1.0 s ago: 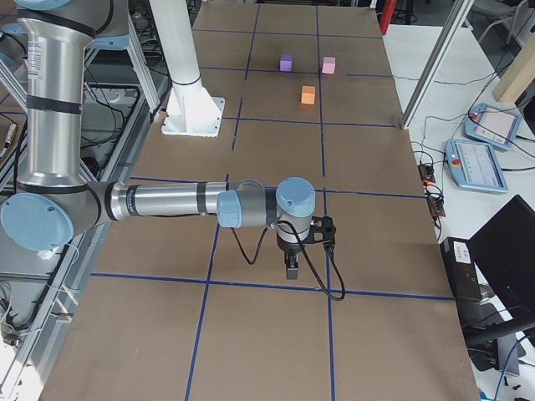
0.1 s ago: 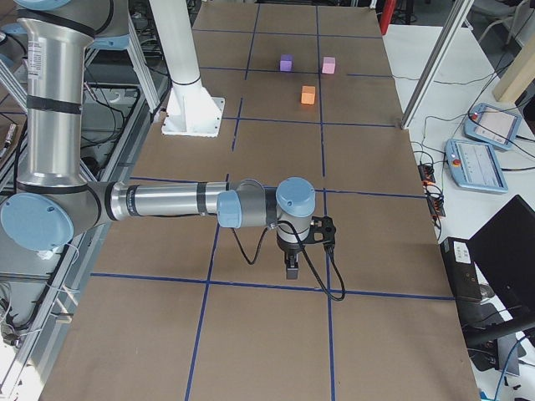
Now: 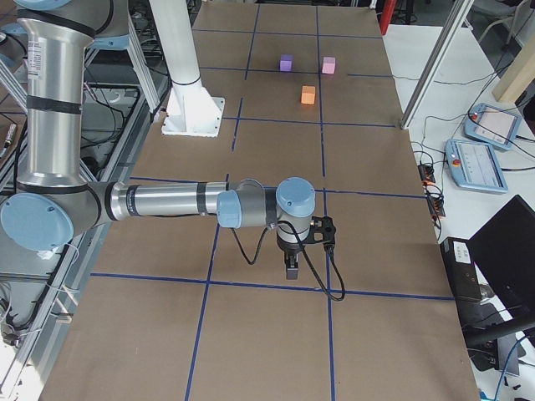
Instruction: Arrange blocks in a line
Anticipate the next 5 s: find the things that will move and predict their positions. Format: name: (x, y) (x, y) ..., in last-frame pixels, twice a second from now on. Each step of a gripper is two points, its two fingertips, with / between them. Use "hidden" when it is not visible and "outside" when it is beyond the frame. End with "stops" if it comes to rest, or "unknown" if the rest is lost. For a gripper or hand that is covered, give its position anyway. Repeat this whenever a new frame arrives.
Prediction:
orange block: (308, 95) (308, 95) (308, 95) (308, 95) (308, 95) (308, 95) (308, 95) (310, 90) (312, 80) (311, 74) (311, 67)
right gripper: outside (321, 10)/(321, 6) (319, 40)/(319, 35) (316, 70)/(316, 65) (312, 82)/(313, 77) (309, 94)/(309, 89) (307, 97)/(308, 92) (308, 93)/(309, 87) (311, 84)/(312, 78) (310, 77)/(311, 71) (310, 70)/(310, 65)

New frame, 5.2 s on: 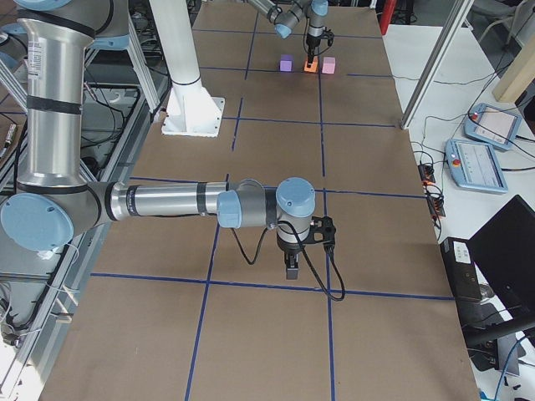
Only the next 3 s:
right gripper: (309, 67)/(310, 62) (315, 56)/(316, 51) outside outside outside outside outside

